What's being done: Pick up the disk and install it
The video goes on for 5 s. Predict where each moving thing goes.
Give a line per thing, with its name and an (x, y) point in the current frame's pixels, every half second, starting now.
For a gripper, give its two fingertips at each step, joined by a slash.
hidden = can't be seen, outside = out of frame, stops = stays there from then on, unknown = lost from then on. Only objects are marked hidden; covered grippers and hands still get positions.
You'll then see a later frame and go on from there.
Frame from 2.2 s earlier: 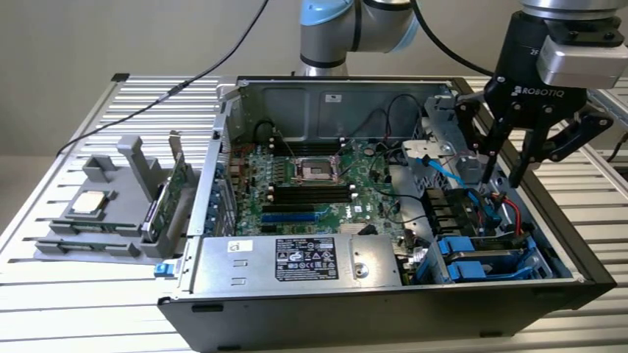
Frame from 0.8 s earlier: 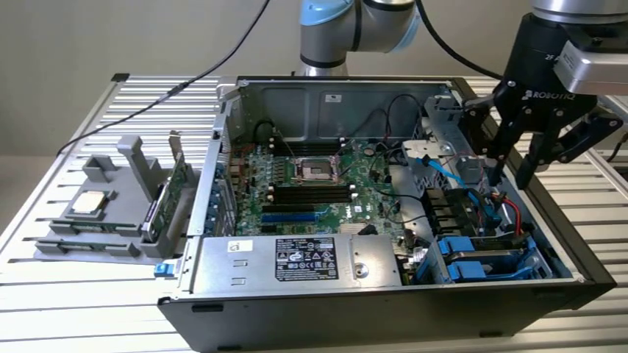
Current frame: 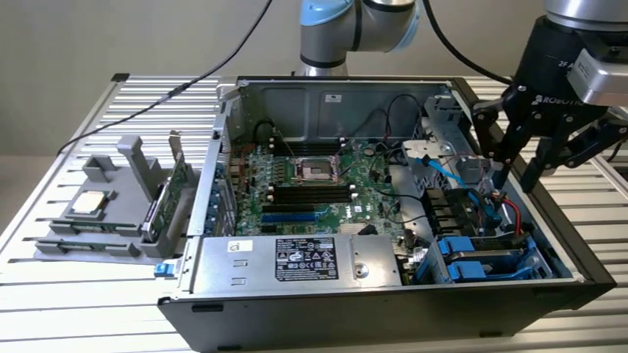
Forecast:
gripper: (499, 184)/(525, 188) (497, 182)/(523, 186) (499, 184)/(526, 188) (504, 187)/(531, 192) (506, 190)/(533, 194) (506, 191)/(533, 195) (506, 191)/(534, 196) (508, 193)/(536, 199) (510, 194)/(537, 200) (511, 197)/(539, 203) (513, 201)/(541, 207)

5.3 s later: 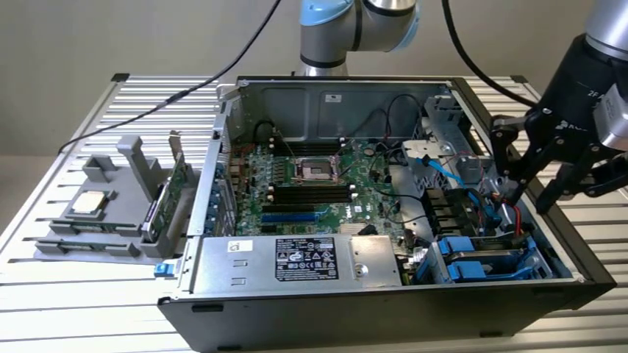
gripper: (513, 202)/(541, 209) (513, 204)/(541, 212) (513, 206)/(541, 215) (512, 207)/(540, 217) (511, 206)/(538, 217) (511, 207)/(538, 218) (511, 207)/(538, 219) (510, 204)/(537, 217) (512, 206)/(538, 219) (516, 210)/(542, 223) (520, 215)/(547, 229)

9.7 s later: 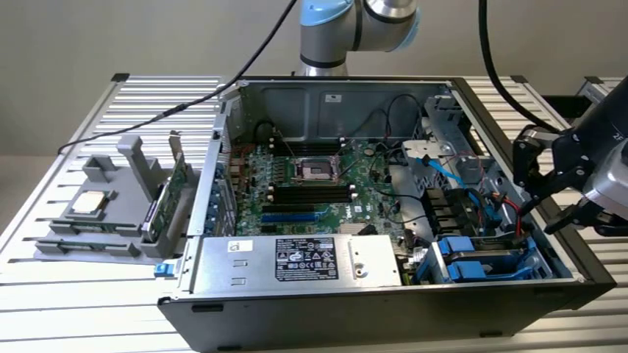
gripper: (526, 212)/(552, 227) (530, 213)/(555, 230) (531, 214)/(556, 232) (529, 215)/(553, 233) (529, 216)/(552, 235) (529, 218)/(552, 237) (529, 221)/(551, 241) (528, 225)/(549, 245) (527, 228)/(548, 249) stops

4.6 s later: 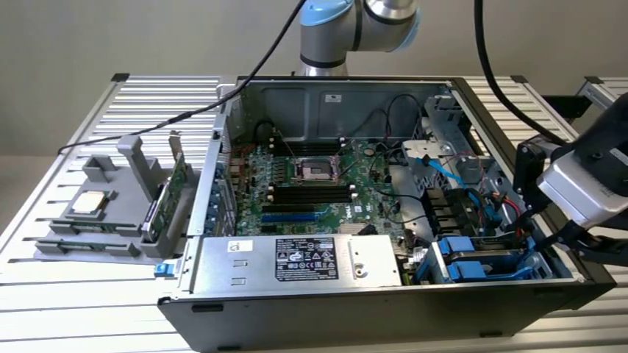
gripper: (522, 224)/(542, 246) (524, 226)/(543, 248) (524, 228)/(543, 249) (523, 229)/(541, 251) (520, 227)/(537, 249) (518, 220)/(534, 242) stops

